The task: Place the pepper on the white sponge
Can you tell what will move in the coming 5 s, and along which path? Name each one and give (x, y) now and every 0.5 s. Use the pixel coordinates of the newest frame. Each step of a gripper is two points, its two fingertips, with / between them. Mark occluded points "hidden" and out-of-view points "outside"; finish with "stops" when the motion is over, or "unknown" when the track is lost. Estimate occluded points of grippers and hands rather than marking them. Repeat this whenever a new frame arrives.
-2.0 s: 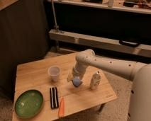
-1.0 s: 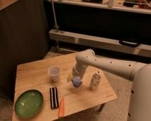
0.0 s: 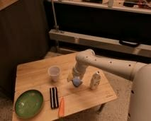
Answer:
robot's right gripper: (79, 79)/(67, 81) (79, 79)/(67, 81) (77, 87)/(63, 90) (76, 90)/(63, 94) (74, 95)/(60, 101) (70, 101)/(56, 106) (69, 103)/(56, 108) (71, 103)/(56, 108) (69, 105)/(55, 110) (67, 106)/(53, 112) (66, 107)/(55, 112)

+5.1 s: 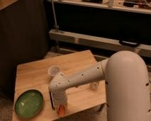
orange pepper: (62, 108) (63, 107) (71, 98) (79, 85) (75, 76) (75, 74) (77, 75) (77, 79) (77, 79) (77, 79) (76, 80)
robot's right gripper: (65, 108)/(56, 111) (62, 107)/(61, 108) (70, 98)/(69, 98) (80, 84)/(79, 84) (73, 75)/(72, 76) (73, 74)/(73, 75) (77, 76)/(76, 76) (75, 79)/(74, 80) (77, 78)/(74, 80) (80, 76)/(70, 82) (80, 76)/(69, 83)

